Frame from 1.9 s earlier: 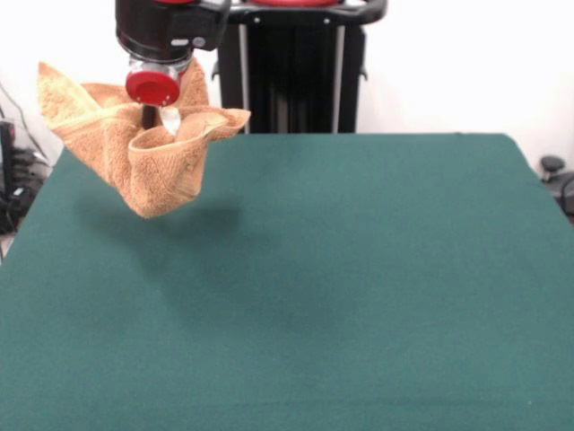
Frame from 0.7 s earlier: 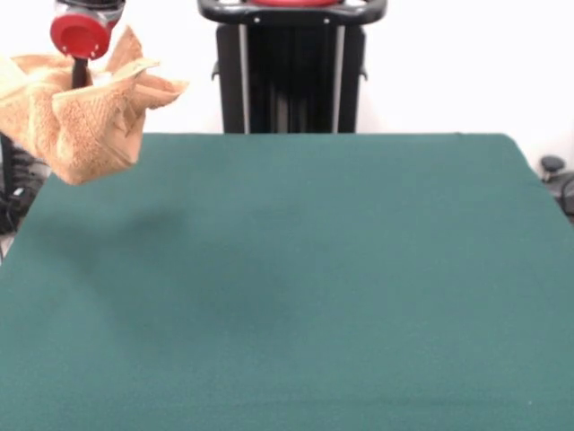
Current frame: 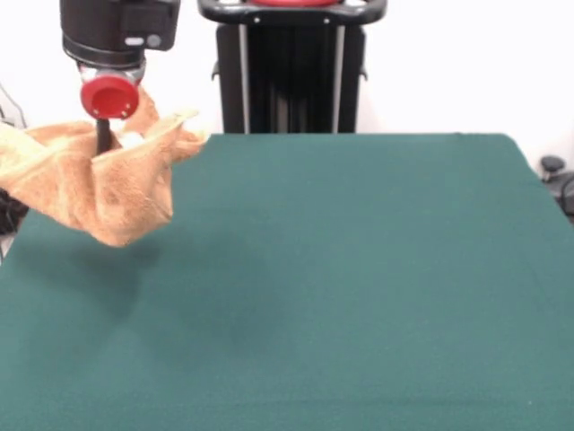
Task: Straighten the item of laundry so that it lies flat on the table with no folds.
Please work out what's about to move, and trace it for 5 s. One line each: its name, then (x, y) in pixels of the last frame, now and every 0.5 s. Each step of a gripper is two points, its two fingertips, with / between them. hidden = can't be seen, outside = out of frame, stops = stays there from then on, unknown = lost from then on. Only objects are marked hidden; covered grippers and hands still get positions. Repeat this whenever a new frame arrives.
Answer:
orange towel: (92, 168) (132, 171) (200, 139) (284, 132) (352, 137) (380, 139) (372, 146) (350, 153) (344, 155) stops
gripper: (98, 153)/(98, 152) (131, 153)/(131, 152) (192, 123)/(191, 122) (256, 116)/(256, 116) (343, 132)/(342, 132) (361, 134)/(360, 134) (355, 143)/(354, 144) (331, 151)/(330, 151) (323, 153)/(322, 154) stops

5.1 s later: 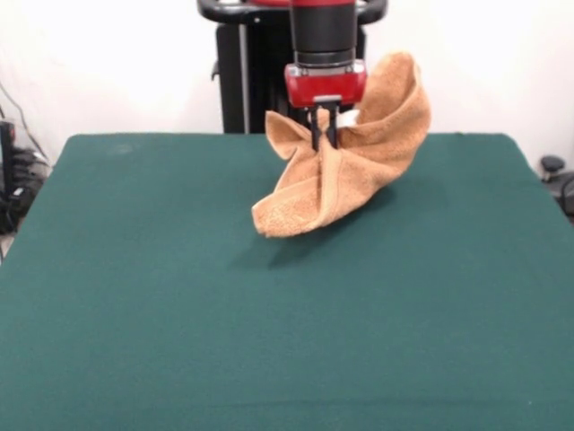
orange towel: (345, 154) (346, 154) (347, 153) (345, 149) (350, 149) (338, 146) (308, 139) (284, 137) (269, 138) (255, 139) (257, 139)
gripper: (326, 153)/(326, 153) (327, 152)/(326, 152) (328, 151)/(327, 151) (326, 148)/(325, 148) (330, 148)/(329, 148) (323, 147)/(322, 147) (292, 139)/(291, 140) (265, 137)/(264, 137) (259, 139)/(259, 139) (240, 139)/(239, 139) (247, 140)/(246, 140)

